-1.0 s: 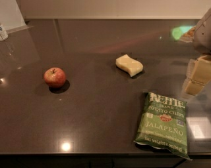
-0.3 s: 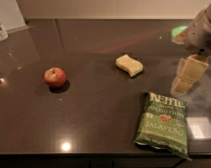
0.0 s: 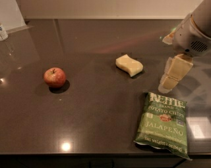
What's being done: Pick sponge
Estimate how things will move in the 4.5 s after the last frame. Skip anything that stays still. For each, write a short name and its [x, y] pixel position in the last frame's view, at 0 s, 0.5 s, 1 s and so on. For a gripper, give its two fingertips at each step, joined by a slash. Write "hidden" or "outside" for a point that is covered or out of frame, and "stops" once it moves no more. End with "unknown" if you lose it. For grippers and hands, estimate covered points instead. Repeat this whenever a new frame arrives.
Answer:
yellow sponge: [129, 66] [129, 66] [129, 66] [129, 66] [129, 66] [129, 64] [128, 62] [128, 58] [127, 50] [124, 38]
robot gripper: [163, 91]/[164, 41] [147, 84]/[154, 42] [139, 80]/[150, 43] [134, 77]/[146, 46] [130, 77]/[142, 51] [128, 76]/[137, 56] [129, 72]/[135, 60] [130, 66]/[133, 57] [131, 58]/[133, 47] [129, 47]/[131, 35]

